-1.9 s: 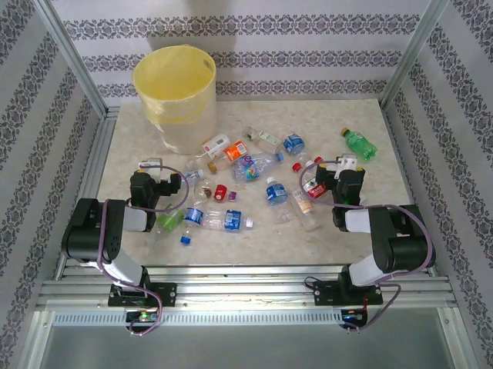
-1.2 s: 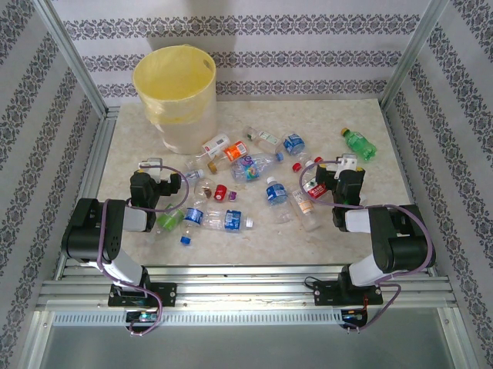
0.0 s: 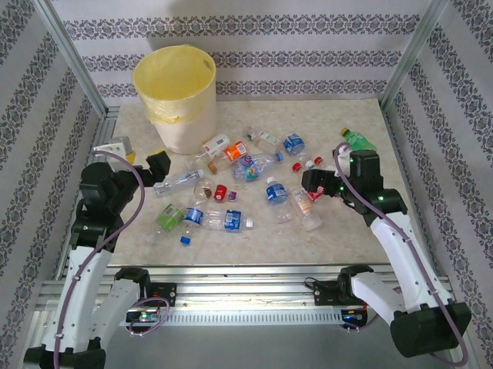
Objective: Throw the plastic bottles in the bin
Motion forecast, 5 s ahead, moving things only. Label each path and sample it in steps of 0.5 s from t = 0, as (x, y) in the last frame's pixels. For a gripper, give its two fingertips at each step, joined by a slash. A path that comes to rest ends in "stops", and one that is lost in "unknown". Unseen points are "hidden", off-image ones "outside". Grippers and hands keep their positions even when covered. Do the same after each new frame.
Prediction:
clear bottle with peach label: (305, 208) (305, 208) (305, 208) (305, 208) (307, 208) (308, 207) (307, 193) (289, 168) (279, 168) (275, 170) (270, 169)
red-capped bottle with white and red label: (341, 185) (341, 185) (341, 185) (341, 185) (345, 183) (351, 178) (354, 176) hidden hidden hidden hidden
robot's left gripper: (136, 153)/(164, 151) (178, 179)/(204, 179) (191, 174)/(219, 174) (183, 175)/(210, 175) (201, 177)/(228, 177) (203, 174)/(230, 175) (220, 168)/(246, 169) (252, 152)/(274, 152) (262, 154)/(284, 153) (268, 156)/(283, 155) (269, 156)/(280, 155)
robot's right gripper: (306, 177)/(331, 179) (300, 211)/(325, 215) (301, 215)/(324, 219) (299, 217)/(319, 220) (301, 216)/(317, 219) (301, 216)/(316, 219) (298, 207)/(312, 209) (281, 186)/(293, 183) (271, 186)/(282, 182) (268, 188)/(278, 184) (265, 189)/(275, 185)

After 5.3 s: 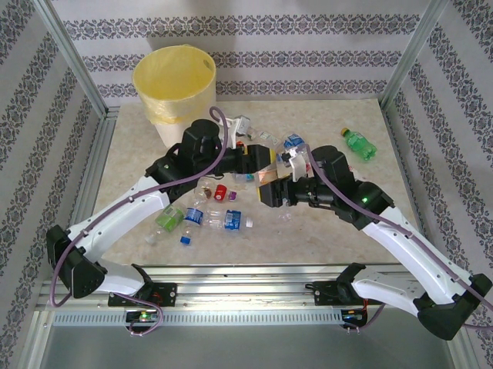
clear bottle with peach label: (266, 168) (241, 153) (205, 129) (174, 91) (154, 41) (139, 9) hidden hidden hidden hidden hidden
robot's left gripper: (263, 156)/(274, 155) (237, 141)/(251, 143) (182, 110)/(199, 112) (164, 83)/(185, 88) (143, 20)/(169, 26) outside outside/(146, 1) (136, 41)/(166, 35) (155, 34)/(187, 36) (181, 73)/(209, 77) (182, 93)/(210, 97)
robot's right gripper: (258, 191)/(272, 185) (263, 186)/(285, 181) (257, 188)/(279, 186) (259, 188)/(283, 186) (262, 185)/(285, 183) (261, 179)/(284, 178) (260, 175)/(284, 174) (266, 184)/(290, 185) (271, 200)/(296, 202) (272, 205)/(298, 207) (271, 210)/(295, 211)

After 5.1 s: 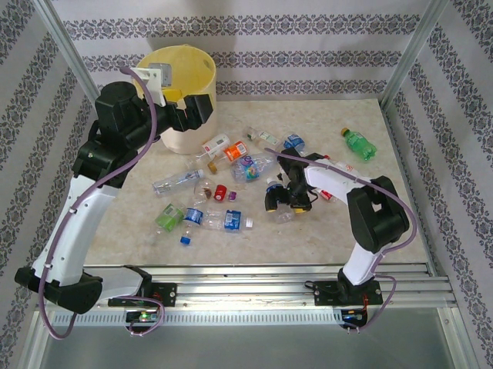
blue-label bottle with white cap: (279, 201) (278, 200) (278, 200) (280, 190) (282, 166) (277, 152) (268, 156) (265, 158) (263, 160) (260, 162) (247, 150)
robot's left gripper: (182, 93)/(210, 97) (192, 104)/(221, 109) (197, 105)/(226, 112) (204, 111)/(232, 117) (218, 118)/(244, 121) (242, 127)/(264, 127) (255, 127)/(274, 127) (262, 128)/(273, 128) (265, 130)/(270, 131) (263, 134)/(269, 134) (253, 130)/(259, 131)
robot's right gripper: (271, 210)/(294, 211) (271, 212)/(289, 212) (273, 211)/(288, 212) (275, 204)/(289, 205) (277, 182)/(291, 181) (266, 172)/(278, 168) (259, 178)/(270, 174) (258, 180)/(269, 176) (257, 182)/(268, 177) (253, 183)/(274, 174) (254, 182)/(276, 173)

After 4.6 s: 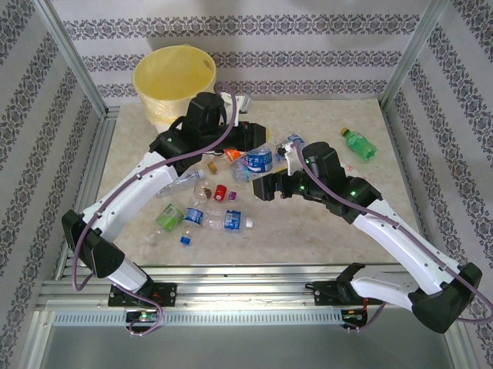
blue-label bottle with white cap: (260, 162) (243, 147) (227, 132) (212, 117) (200, 104) (178, 81) (164, 45) (160, 23) (160, 13) (158, 47) (169, 101)
robot's left gripper: (262, 134)/(268, 134) (248, 125)/(255, 126) (224, 102)/(231, 102) (208, 79)/(216, 81) (195, 67)/(204, 69) (167, 41)/(177, 44) (135, 2)/(148, 5) outside outside (132, 24)/(154, 25) (129, 26)/(162, 25)

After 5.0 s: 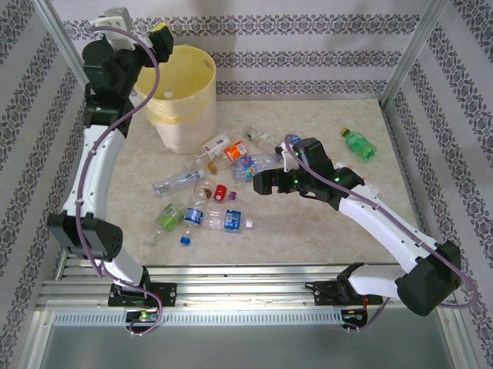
red-label bottle with red cap: hidden hidden (320, 185) (320, 185) (321, 185) (321, 185) (309, 186) (292, 191) (290, 191) stops
robot's left gripper: (130, 27)/(163, 26) (155, 30)/(188, 36) (186, 68)/(216, 79) (194, 92)/(222, 102) (186, 89)/(216, 100) (186, 92)/(216, 102) (187, 94)/(216, 104) (188, 94)/(217, 105) (188, 95)/(217, 105) (179, 95)/(209, 105) (179, 96)/(210, 106)
robot's right gripper: (255, 182)/(278, 179) (257, 191)/(281, 191) (297, 185)/(325, 190) (312, 189)/(340, 191) (311, 190)/(338, 189) (309, 193)/(335, 192) (301, 193)/(325, 193) (276, 192)/(300, 198) (293, 178)/(317, 184) (291, 191)/(314, 196) (289, 196)/(309, 200)

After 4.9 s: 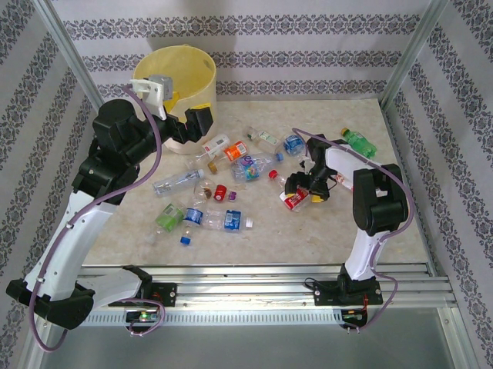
red-label bottle with red cap: (290, 191) (283, 193) (280, 187) (273, 173) (262, 157) (255, 159) (252, 163) (248, 154) (243, 142) (238, 129) (199, 85)
robot's left gripper: (179, 96)/(210, 106) (179, 96)/(210, 106) (186, 98)/(215, 107) (213, 112)/(238, 115) (232, 127)/(253, 120) (235, 135)/(253, 127) (242, 135)/(250, 132) (243, 135)/(250, 132) (246, 123)/(253, 121) (226, 93)/(233, 91) (184, 53)/(192, 52)
robot's right gripper: (289, 196)/(311, 200) (288, 200)/(301, 202) (292, 205)/(293, 205) (288, 185)/(289, 185) (274, 173)/(276, 173) (267, 175)/(269, 174) (267, 180)/(268, 179) (266, 181)/(269, 180) (257, 179)/(278, 174) (260, 177)/(283, 171) (260, 178)/(283, 172)

